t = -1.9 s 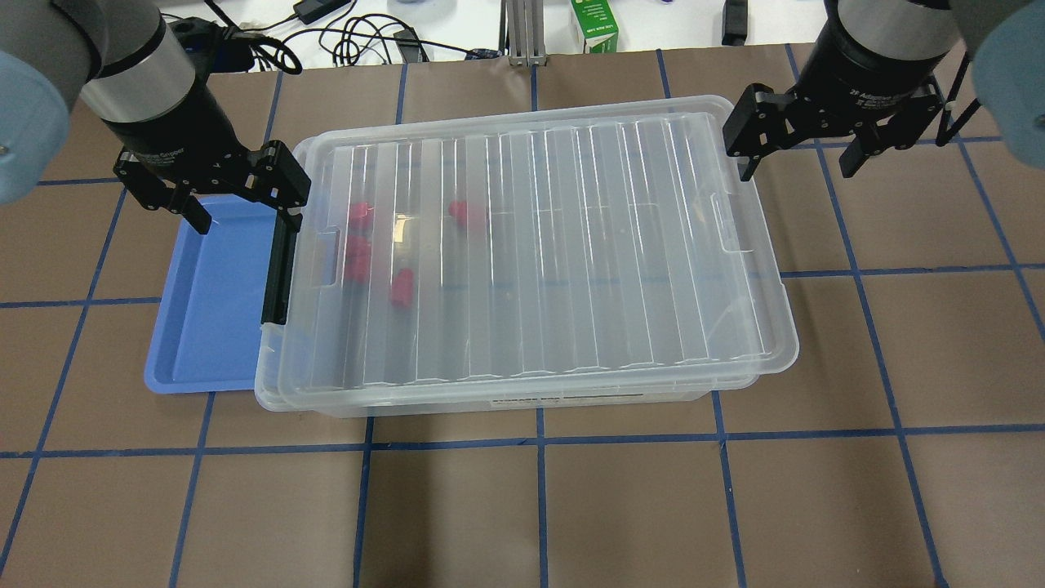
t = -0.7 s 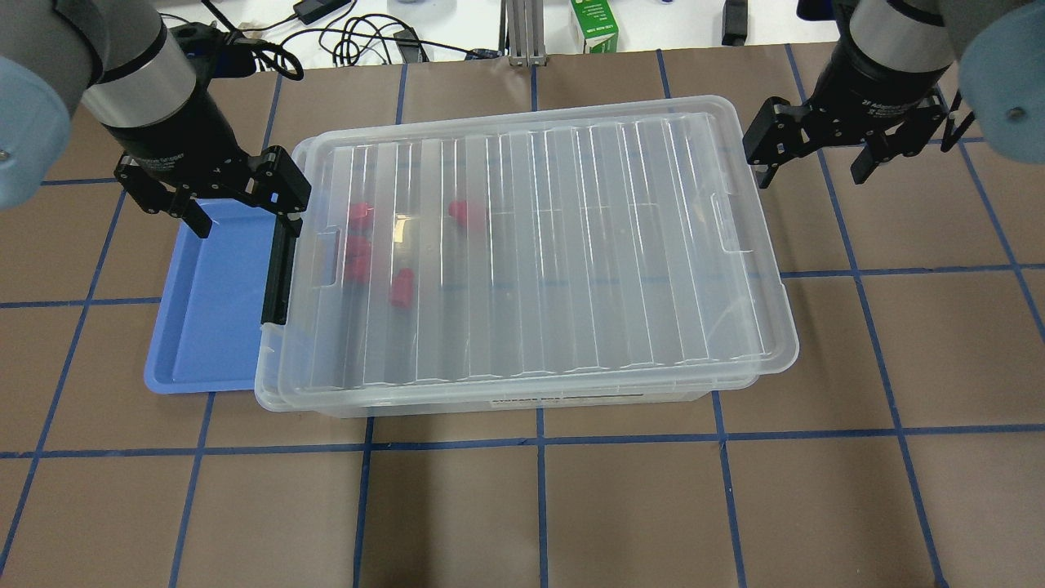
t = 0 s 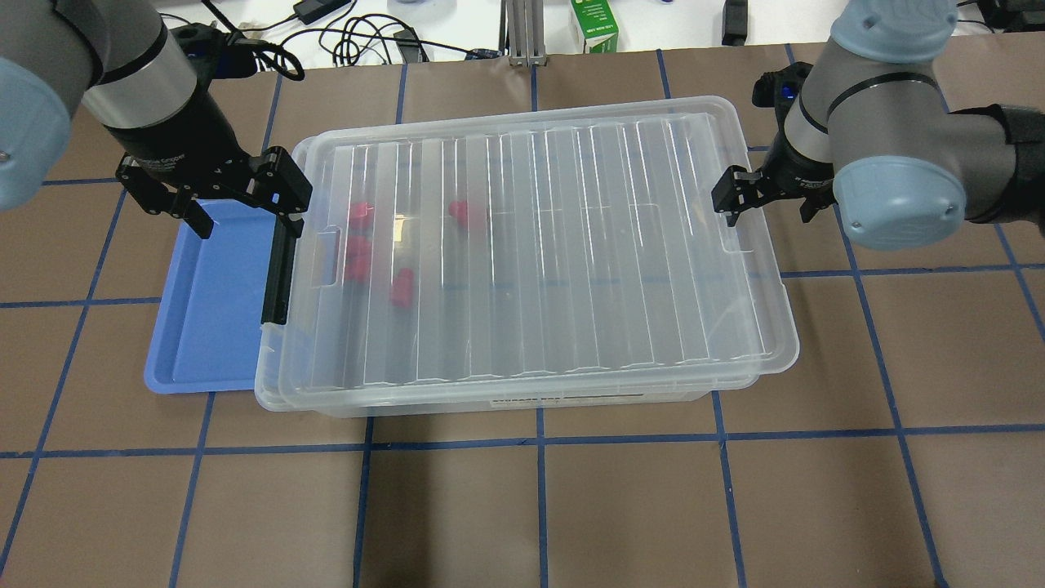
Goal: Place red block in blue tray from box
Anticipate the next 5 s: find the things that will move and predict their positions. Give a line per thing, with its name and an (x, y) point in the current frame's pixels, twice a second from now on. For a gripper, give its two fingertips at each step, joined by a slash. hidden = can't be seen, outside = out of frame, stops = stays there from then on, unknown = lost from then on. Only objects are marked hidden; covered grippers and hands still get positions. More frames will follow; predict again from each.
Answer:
clear plastic box lid: (529, 252) (539, 252) (571, 250) (609, 247) (628, 247) (667, 248) (689, 248) (699, 248) stops
robot's left gripper: (214, 233)/(296, 231) (215, 233)/(297, 231) (216, 233)/(298, 231) (215, 230)/(297, 228) (220, 234)/(300, 230) (247, 242)/(322, 234) (283, 242)/(353, 234) (310, 244)/(372, 241) (326, 247)/(380, 248) (344, 267)/(394, 270) (359, 284)/(405, 286)
robot's right gripper: (731, 219)/(800, 216) (745, 216)/(813, 212) (783, 206)/(852, 202) (819, 196)/(890, 193) (853, 199)/(924, 195) (893, 202)/(963, 195) (913, 201)/(983, 192) (923, 200)/(995, 192) (957, 162)/(1037, 153) (986, 138)/outside (844, 130)/(937, 131)

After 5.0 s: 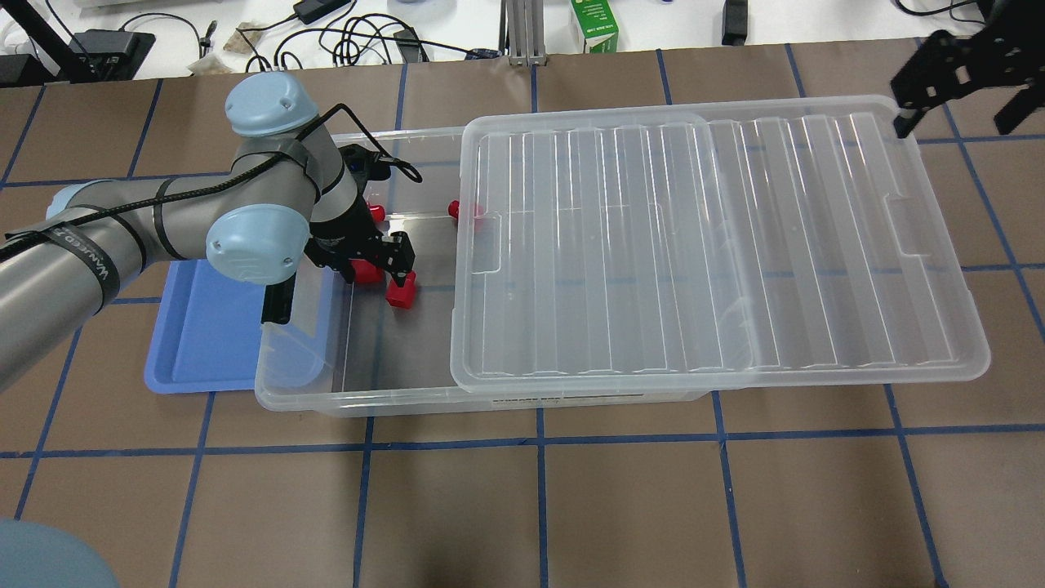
red block: (402, 289) (400, 289) (397, 289) (394, 289) (389, 276) (383, 262) (365, 225) (303, 174) (199, 170) (181, 199) (197, 232)
robot's left gripper: (359, 283)/(404, 286) (367, 288)/(411, 291) (374, 289)/(413, 292) (385, 290)/(405, 291) (384, 284)/(403, 285) (378, 263)/(399, 264) (357, 225)/(379, 226) (296, 176)/(321, 174) (193, 171)/(219, 166) (150, 203)/(174, 197) (187, 236)/(208, 231)
robot's right gripper: (852, 130)/(945, 130) (753, 128)/(843, 133) (746, 130)/(834, 134) (746, 131)/(834, 135) (746, 131)/(835, 135) (763, 129)/(851, 130) (912, 125)/(1003, 117) outside (996, 209)/outside (954, 243)/(1025, 236) (945, 240)/(1015, 234)

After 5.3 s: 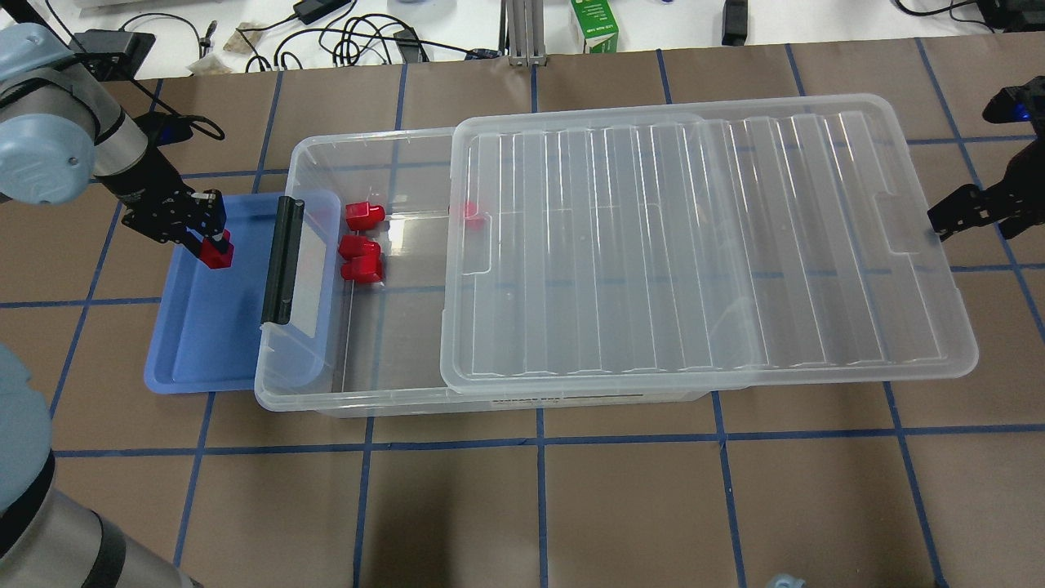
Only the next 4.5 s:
clear plastic box lid: (689, 248) (640, 247) (580, 250) (540, 253) (532, 253) stops
red block: (215, 250) (226, 262) (236, 270) (248, 277) stops
robot's left gripper: (204, 253)/(224, 249) (217, 268)/(236, 265) (222, 275)/(242, 270) (214, 273)/(246, 266) (184, 242)/(239, 232) (178, 203)/(241, 189) (184, 188)/(255, 170) (180, 189)/(252, 172) (182, 183)/(258, 169) (228, 184)/(309, 182)
robot's right gripper: (934, 238)/(1002, 232) (887, 230)/(954, 223) (824, 225)/(891, 219) (780, 225)/(847, 223) (768, 225)/(835, 223) (766, 225)/(834, 222) (774, 200)/(843, 195) (809, 160)/(891, 154) (812, 166)/(904, 164) (751, 159)/(845, 155)

